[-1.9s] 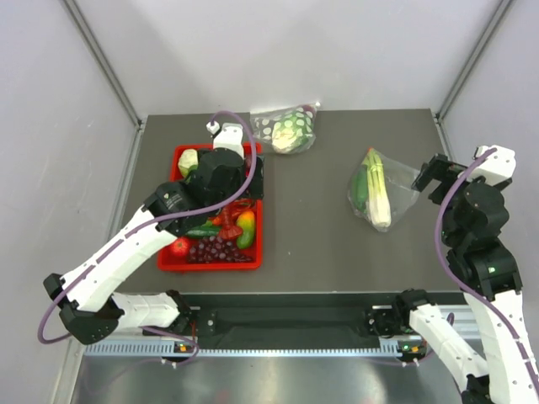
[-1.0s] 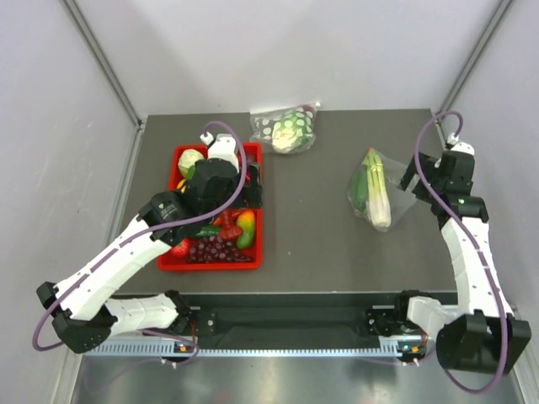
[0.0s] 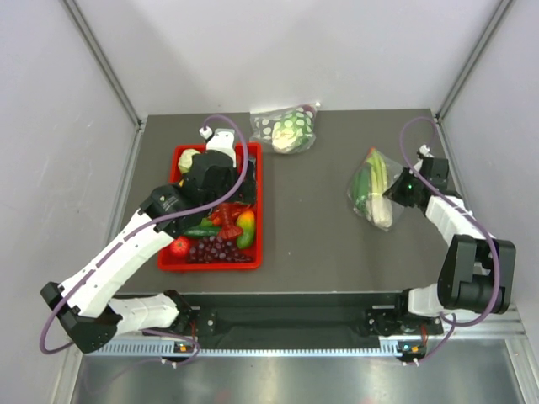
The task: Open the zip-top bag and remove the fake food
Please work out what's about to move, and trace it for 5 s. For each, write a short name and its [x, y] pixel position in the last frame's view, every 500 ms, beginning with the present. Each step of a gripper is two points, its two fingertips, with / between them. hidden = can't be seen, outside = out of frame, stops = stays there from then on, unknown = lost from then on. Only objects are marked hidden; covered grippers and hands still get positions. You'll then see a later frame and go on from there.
clear zip-top bag with orange zipper and fake food: [376, 189] [331, 199] [341, 204] [341, 204] [343, 204] [339, 204] [318, 204] [302, 203] [301, 207] [300, 206] [294, 213]
robot's left gripper: [220, 181]/[254, 184] [217, 180]/[250, 183] [217, 187]/[249, 191] [218, 189]/[250, 193] [218, 189]/[250, 193] [215, 189]/[247, 193] [241, 195]/[270, 200] [257, 205]/[282, 208] [266, 209]/[280, 210] [282, 213]/[285, 214] [279, 199]/[279, 199]
robot's right gripper: [383, 194]/[383, 194] [336, 183]/[336, 183] [355, 213]/[355, 213] [343, 172]/[366, 171] [311, 209]/[332, 202] [327, 207]/[327, 207] [312, 196]/[312, 196] [297, 193]/[297, 193] [295, 197]/[295, 197] [296, 199]/[296, 199] [301, 193]/[320, 190]

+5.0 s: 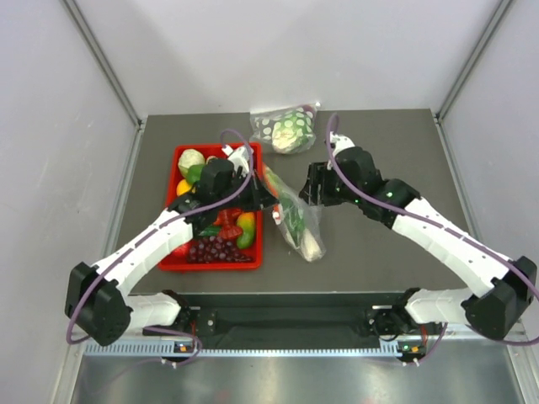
clear zip-top bag with orange zipper and fake food: [295, 214] [284, 197] [286, 200] [288, 202] [299, 210] [303, 217] [294, 225] [286, 231] stops
robot's left gripper: [278, 201]/[278, 201] [288, 183]/[288, 183] [286, 185]/[286, 185] [286, 185]/[286, 185] [286, 189]/[286, 189] [276, 172]/[286, 168] [272, 168]/[282, 182] [282, 183]/[289, 200] [284, 185]/[292, 203] [289, 193]/[293, 202] [292, 202]/[293, 204]
robot's right gripper: [300, 194]/[318, 192] [285, 198]/[304, 188] [285, 212]/[304, 200] [285, 211]/[300, 202] [301, 197]/[301, 197] [314, 199]/[314, 199] [295, 204]/[295, 204] [291, 211]/[291, 211] [288, 215]/[288, 215] stops

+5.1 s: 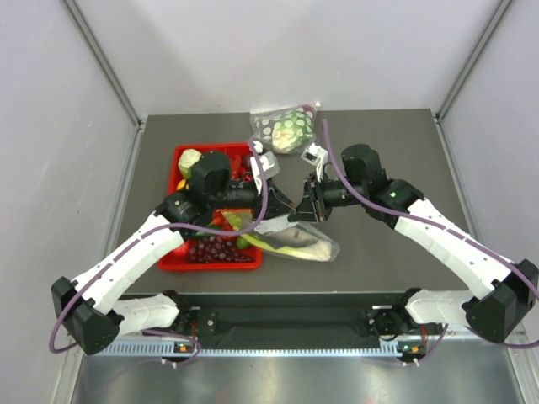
clear zip-top bag with orange zipper and fake food: [285, 231] [286, 236] [292, 238] [289, 237] [288, 237] [288, 236] [289, 236] [294, 236] [306, 237] [300, 233] [300, 233]
robot's left gripper: [295, 206]/[295, 209] [297, 204]/[298, 207] [290, 193]/[294, 204] [295, 193]/[298, 203] [296, 197]/[296, 199] stops
robot's right gripper: [288, 218]/[289, 216] [289, 216]/[289, 216] [291, 216]/[291, 216] [291, 217]/[291, 217] [290, 218]/[290, 218] [291, 215]/[291, 215] [290, 214]/[290, 214] [293, 212]/[293, 212] [302, 207]/[302, 207] [295, 206]/[302, 197] [290, 214]/[296, 205]

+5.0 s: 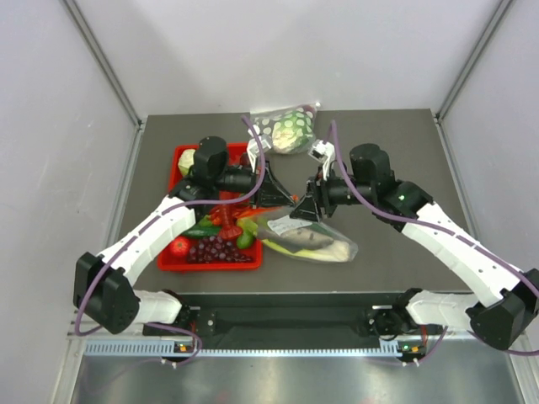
clear zip-top bag with orange zipper and fake food: [300, 233] [298, 234] [301, 230] [303, 220] [308, 216] [310, 213] [309, 211] [311, 207] [319, 203] [327, 200] [327, 199]
robot's left gripper: [295, 201]/[295, 202] [295, 200]/[295, 201] [295, 201]/[296, 202] [294, 201]/[295, 202] [288, 210]/[289, 211] [278, 222]/[279, 223] [270, 230]/[270, 231] [264, 233]/[265, 233] [287, 231]/[288, 232] [302, 227]/[303, 228] [304, 227]/[305, 228]
robot's right gripper: [290, 214]/[296, 205] [291, 210]/[291, 210] [301, 204]/[301, 204] [318, 191]/[318, 191] [327, 181]/[327, 181] [330, 175]/[330, 175] [329, 171]/[329, 171] [330, 167]/[330, 167] [332, 161]/[345, 161] [342, 177]/[357, 182] [326, 191]/[341, 196]

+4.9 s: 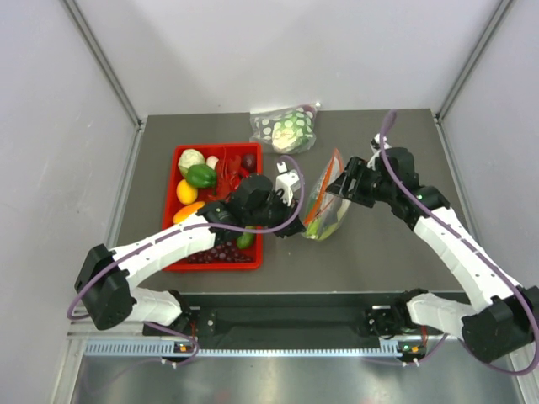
clear zip-top bag with orange zipper and fake food: [327, 199] [329, 200] [329, 205] [329, 209] [329, 210] [329, 211] [329, 205] [349, 194] [346, 199] [329, 213] [326, 216]
robot's left gripper: [304, 227]/[305, 228] [304, 228]/[310, 234] [290, 203]/[308, 213] [313, 189]/[327, 194] [324, 187]/[332, 189] [329, 189]/[329, 189] [299, 178]/[299, 178] [315, 166]/[315, 166] [298, 192]/[298, 192] [265, 192]/[281, 196] [290, 201]/[299, 204]
robot's right gripper: [327, 189]/[343, 195] [334, 194]/[334, 194] [334, 200]/[334, 200] [334, 203]/[334, 203] [333, 207]/[333, 207] [333, 208]/[333, 208] [346, 193]/[346, 193] [373, 167]/[373, 167] [346, 193]/[346, 193] [320, 205]/[320, 205] [321, 201]/[321, 201]

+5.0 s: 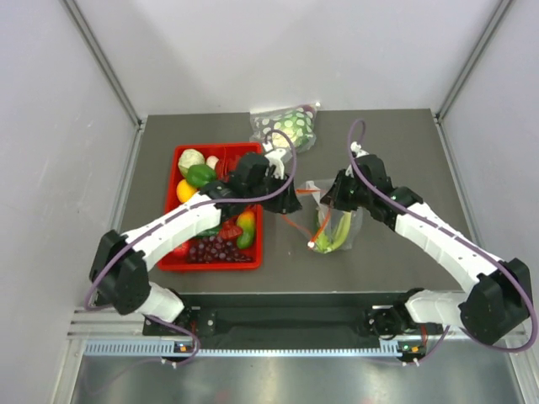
clear zip-top bag with orange zipper and fake food: [326, 216] [328, 220] [328, 220] [331, 221] [330, 221] [329, 221] [334, 221] [337, 221] [338, 221] [335, 221] [331, 221]
robot's left gripper: [292, 204]/[301, 206] [306, 223]/[317, 227] [312, 229]/[326, 233] [315, 235]/[328, 238] [323, 237]/[323, 237] [305, 224]/[305, 224] [318, 232]/[328, 235] [324, 222]/[343, 227] [321, 224]/[333, 230] [314, 223]/[325, 229] [304, 220]/[312, 223]
robot's right gripper: [321, 201]/[321, 201] [322, 210]/[322, 210] [322, 209]/[322, 209] [323, 212]/[323, 212] [319, 210]/[319, 210] [322, 212]/[322, 212] [333, 209]/[333, 209] [336, 212]/[336, 212] [335, 212]/[335, 212] [336, 212]/[336, 212] [340, 214]/[340, 214]

